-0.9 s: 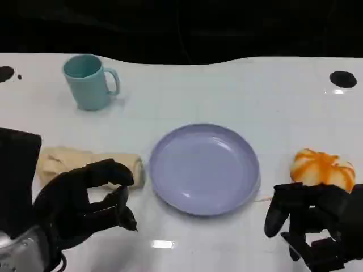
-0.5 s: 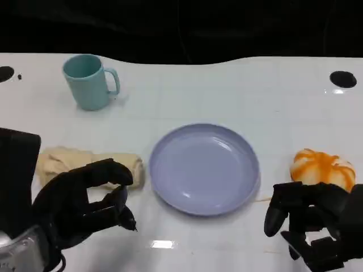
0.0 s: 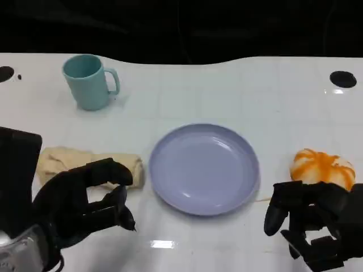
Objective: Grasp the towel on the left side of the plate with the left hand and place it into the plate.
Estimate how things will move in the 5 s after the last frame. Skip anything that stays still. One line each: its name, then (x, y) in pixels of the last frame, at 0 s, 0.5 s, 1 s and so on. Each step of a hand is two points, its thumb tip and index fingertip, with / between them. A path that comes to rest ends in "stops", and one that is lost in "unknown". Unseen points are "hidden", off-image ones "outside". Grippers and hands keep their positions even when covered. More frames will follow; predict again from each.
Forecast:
rolled beige towel: (90, 169) (90, 169) (90, 169) (90, 169) (90, 169) (87, 168) (90, 171) (102, 153) (154, 143) (186, 161) (202, 171)
left black robot hand: (134, 229)/(130, 182) (134, 228)/(130, 182) (129, 204)/(131, 155) (114, 187)/(124, 134) (94, 182)/(111, 133) (88, 183)/(109, 149) (93, 187)/(113, 154) (107, 171)/(119, 133) (155, 164)/(172, 124) (186, 178)/(206, 143) (197, 186)/(218, 152)
right black robot hand: (281, 231)/(268, 233) (281, 231)/(268, 233) (277, 231)/(264, 234) (274, 231)/(260, 233) (274, 230)/(260, 233) (274, 230)/(260, 233) (278, 230)/(266, 232) (280, 231)/(268, 233) stops

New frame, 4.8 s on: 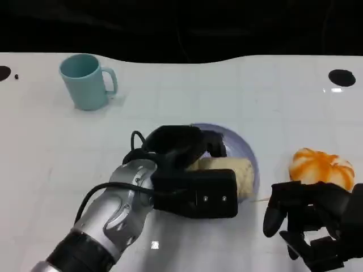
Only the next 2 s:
rolled beige towel: (201, 175) (202, 164) (202, 158) (201, 164) (200, 163)
left black robot hand: (201, 189)/(222, 158) (190, 183)/(212, 144) (184, 180)/(201, 133) (162, 202)/(168, 155) (142, 223)/(137, 179)

